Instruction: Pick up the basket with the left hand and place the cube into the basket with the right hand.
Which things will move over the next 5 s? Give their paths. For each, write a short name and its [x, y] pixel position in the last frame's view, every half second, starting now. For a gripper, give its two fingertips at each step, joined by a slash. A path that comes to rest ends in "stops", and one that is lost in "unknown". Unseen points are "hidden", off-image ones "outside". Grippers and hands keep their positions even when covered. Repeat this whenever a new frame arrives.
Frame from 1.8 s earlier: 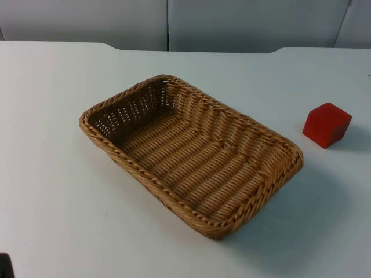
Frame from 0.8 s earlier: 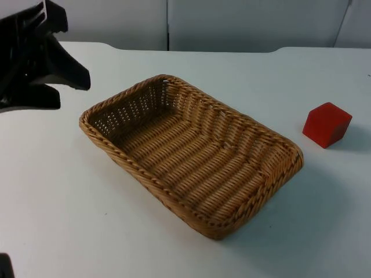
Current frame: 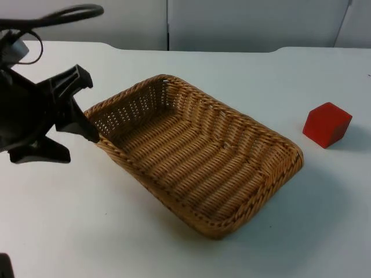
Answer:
brown wicker basket: [191, 155] [191, 155] [191, 155] [191, 155] [191, 155] [191, 157] [197, 144] [202, 131] [205, 124] [205, 121] [205, 118]
robot's left gripper: [68, 164]/[94, 146] [107, 138]/[130, 119] [98, 149]/[129, 127] [93, 173]/[125, 151] [100, 150]/[129, 128] [111, 170]/[127, 158] [125, 150]/[130, 145] [126, 126]/[130, 120] [116, 127]/[121, 122] [124, 106]/[129, 101] [125, 105]/[130, 100]

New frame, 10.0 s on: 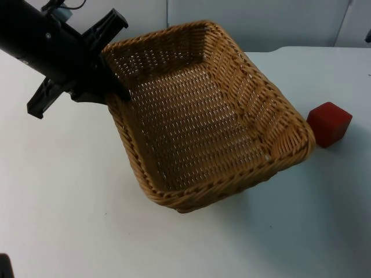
brown wicker basket: [203, 117] [203, 117] [203, 117] [203, 117] [203, 117] [203, 117] [203, 117] [203, 117] [203, 117] [203, 117] [197, 103]
red cube: [327, 125] [327, 125] [327, 125] [327, 125] [327, 125] [327, 125] [327, 125] [328, 125] [324, 113] [303, 51] [253, 16]
robot's right gripper: outside outside [347, 108]/outside [316, 107]/[345, 95] [327, 120]/[357, 109] [322, 112]/[351, 107] [319, 113]/[347, 107] [314, 127]/[342, 122] [318, 132]/[337, 127] [302, 62]/[322, 59] [241, 22]/[261, 13]

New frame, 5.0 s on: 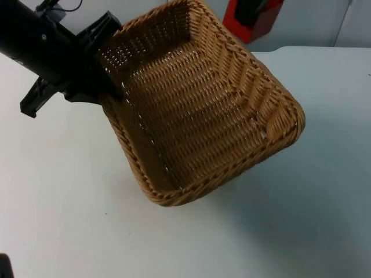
brown wicker basket: [197, 103] [204, 115] [204, 116] [204, 116] [204, 116] [202, 118] [201, 118] [198, 117] [190, 114] [199, 124] [209, 135]
red cube: [253, 16] [215, 2] [201, 22] [201, 57] [195, 76] [173, 124] [173, 124] [171, 123] [166, 122] [172, 134] [178, 146]
robot's left gripper: [119, 105]/[125, 100] [125, 103]/[130, 98] [125, 103]/[130, 98] [125, 103]/[130, 98] [125, 103]/[130, 98] [124, 103]/[130, 98] [124, 103]/[129, 98] [124, 103]/[129, 98] [119, 97]/[124, 92] [126, 111]/[131, 106] [134, 133]/[139, 128]
robot's right gripper: [241, 22]/[261, 13] [221, 4]/outside [181, 5]/[204, 4] [188, 58]/[210, 56] [190, 59]/[215, 57] [190, 30]/[217, 29] outside stops

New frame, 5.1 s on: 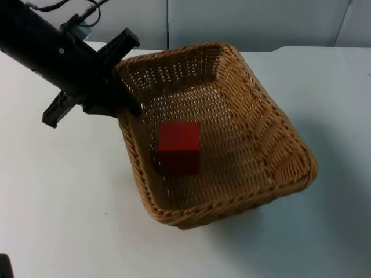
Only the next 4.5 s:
brown wicker basket: [210, 137] [196, 147] [194, 149] stops
red cube: [179, 148] [174, 158] [177, 157] stops
robot's left gripper: [136, 122]/[141, 117] [127, 119]/[139, 109] [109, 115]/[135, 96] outside outside stops

